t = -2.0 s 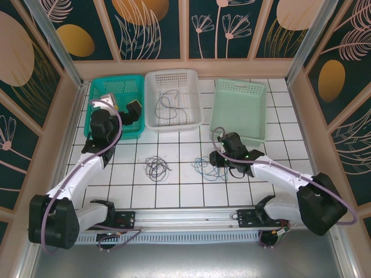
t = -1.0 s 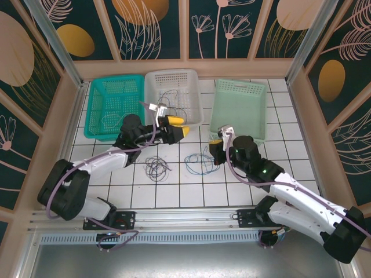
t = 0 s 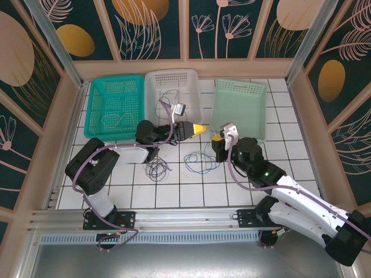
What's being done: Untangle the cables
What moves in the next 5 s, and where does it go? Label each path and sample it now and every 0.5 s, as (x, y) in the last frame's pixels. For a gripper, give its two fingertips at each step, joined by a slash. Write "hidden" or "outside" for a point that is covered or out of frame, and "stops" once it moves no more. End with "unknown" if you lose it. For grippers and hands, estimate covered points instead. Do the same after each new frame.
thin white cable: (203, 154) (202, 153) (202, 152) (202, 152) (201, 151) (202, 149) (202, 138) (192, 117) (168, 101) (139, 96) (120, 103)
short blue cable: (206, 162) (206, 162) (206, 162) (206, 162) (206, 162) (206, 162) (208, 161) (215, 160) (220, 160) stops
robot's left gripper: (206, 128)/(203, 128) (208, 130)/(206, 128) (211, 128)/(209, 126) (210, 127)/(210, 127) (211, 124)/(211, 124) (210, 122)/(210, 122) (212, 109)/(212, 109) (201, 95)/(201, 95) (171, 74)/(171, 74) (147, 61)/(147, 61) (118, 63)/(118, 63)
robot's right gripper: (212, 138)/(213, 138) (210, 137)/(210, 137) (208, 138)/(208, 138) (205, 141)/(210, 138) (204, 158)/(214, 152) (200, 160)/(205, 157) (205, 161)/(206, 161) (211, 163)/(211, 163) (214, 163)/(214, 163) stops

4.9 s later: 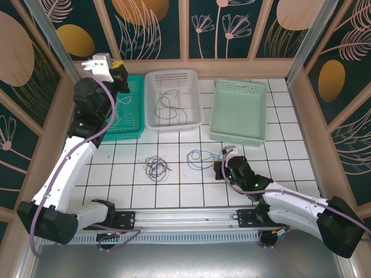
thin white cable: (120, 101) (119, 110) (120, 114) stops
short blue cable: (220, 160) (221, 158) (221, 150) (225, 136) (231, 120) (246, 111) (238, 118) (225, 122) stops
long blue cable: (200, 159) (200, 159) (199, 160) (198, 160) (197, 158) (197, 157) (197, 157) (197, 157) (197, 157) (197, 157) (197, 153)
robot's left gripper: (121, 62)/(121, 62) (114, 85)/(114, 85) (110, 106)/(128, 99) (112, 103)/(132, 97) (120, 107)/(139, 102) (126, 110)/(145, 108) (125, 112)/(144, 110) (126, 114)/(145, 112) stops
robot's right gripper: (215, 162)/(216, 162) (215, 160)/(215, 160) (213, 154)/(213, 154) (210, 130)/(210, 130) (218, 109)/(218, 109) (238, 111)/(239, 111) (231, 110)/(240, 110) (222, 113)/(236, 113) (206, 146)/(216, 147) (201, 152)/(209, 153) (205, 149)/(206, 149)

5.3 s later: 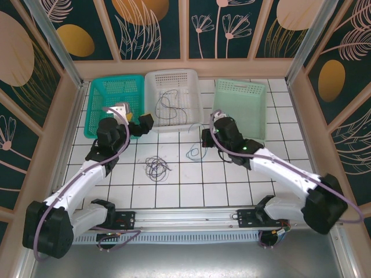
long blue cable: (197, 146) (202, 141) (206, 135) (210, 131) (210, 131) (210, 131) (209, 133) (207, 138) (206, 139) (205, 137) (212, 120)
robot's left gripper: (132, 114)/(150, 114) (169, 120)/(181, 129) (190, 130)/(197, 140) (197, 132)/(203, 140) (199, 127)/(207, 132) (205, 132)/(206, 133) (204, 129)/(204, 129) (203, 124)/(203, 124) (202, 121)/(202, 121) (202, 119)/(202, 119) (207, 104)/(207, 104)
robot's right gripper: (204, 132)/(204, 132) (214, 121)/(214, 120) (220, 115)/(220, 115) (218, 114)/(218, 114) (217, 114)/(217, 114) (217, 113)/(217, 113) (213, 120)/(221, 119) (217, 127)/(233, 126) (217, 136)/(231, 135) (218, 137)/(230, 138) (218, 136)/(231, 138)

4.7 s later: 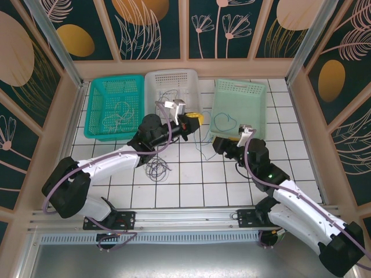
long blue cable: (205, 137) (216, 109) (226, 102) (239, 103) (244, 115) (246, 120) stops
robot's left gripper: (203, 117)/(203, 117) (211, 91)/(211, 91) (229, 77)/(229, 77) (237, 78)/(237, 78) (224, 96)/(236, 100) (182, 78)/(197, 84) (132, 111)/(149, 108) (118, 132)/(134, 125) (120, 137)/(135, 130) (123, 137)/(137, 130) (124, 138)/(139, 131)
robot's right gripper: (215, 137)/(228, 139) (228, 137)/(241, 141) (237, 140)/(250, 146) (237, 144)/(249, 150) (235, 146)/(247, 151) (205, 148)/(217, 145) (171, 154)/(179, 148) (157, 159)/(165, 152) (159, 157)/(167, 151) (158, 159)/(165, 153) (160, 162)/(164, 159)

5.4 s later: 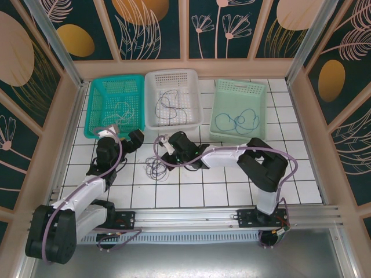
thin black cable: (157, 168) (163, 161) (180, 149) (191, 144) (189, 151) (192, 150) (190, 149) (189, 149) (188, 153) (189, 156) (191, 157)
thin white cable: (158, 170) (164, 167) (181, 158) (192, 155) (190, 160) (192, 161) (191, 160) (190, 160) (189, 163) (189, 166) (191, 169)
robot's left gripper: (126, 138)/(140, 131) (131, 137)/(144, 131) (151, 130)/(162, 133) (174, 124)/(181, 130) (184, 133)/(187, 135) (183, 134)/(189, 138) (171, 132)/(183, 142) (167, 131)/(180, 144) (170, 133)/(181, 148) (176, 129)/(185, 140) (177, 129)/(184, 138)
robot's right gripper: (163, 159)/(163, 159) (171, 148)/(171, 148) (192, 125)/(192, 125) (195, 126)/(195, 126) (195, 126)/(195, 126) (198, 125)/(198, 125) (198, 126)/(198, 126) (197, 128)/(197, 128) (196, 129)/(196, 129) (194, 131)/(194, 131) (198, 129)/(198, 129)

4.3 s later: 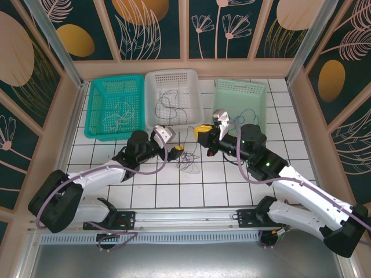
thin black cable: (188, 155) (190, 156) (193, 157) (195, 157) (198, 157) (199, 155) (200, 150) (202, 143) (205, 133) (196, 131) (179, 134)
thin white cable: (188, 164) (190, 167) (193, 169) (196, 169) (199, 168) (199, 166) (197, 162) (194, 161) (187, 163) (175, 162) (158, 158)
robot's left gripper: (172, 131)/(183, 145) (179, 131)/(181, 133) (174, 132)/(184, 145) (176, 132)/(185, 147) (180, 132)/(189, 147) (191, 133)/(199, 151) (206, 146)/(207, 148) (190, 149)/(190, 149) (175, 146)/(175, 146) (157, 137)/(157, 137) (140, 134)/(140, 134)
robot's right gripper: (195, 130)/(195, 130) (196, 130)/(196, 130) (199, 128)/(199, 128) (196, 130)/(196, 130) (193, 133)/(193, 133) (201, 129)/(201, 129) (200, 132)/(200, 132) (226, 117)/(226, 117) (245, 97)/(245, 97) (253, 104)/(253, 104) (267, 105)/(267, 105)

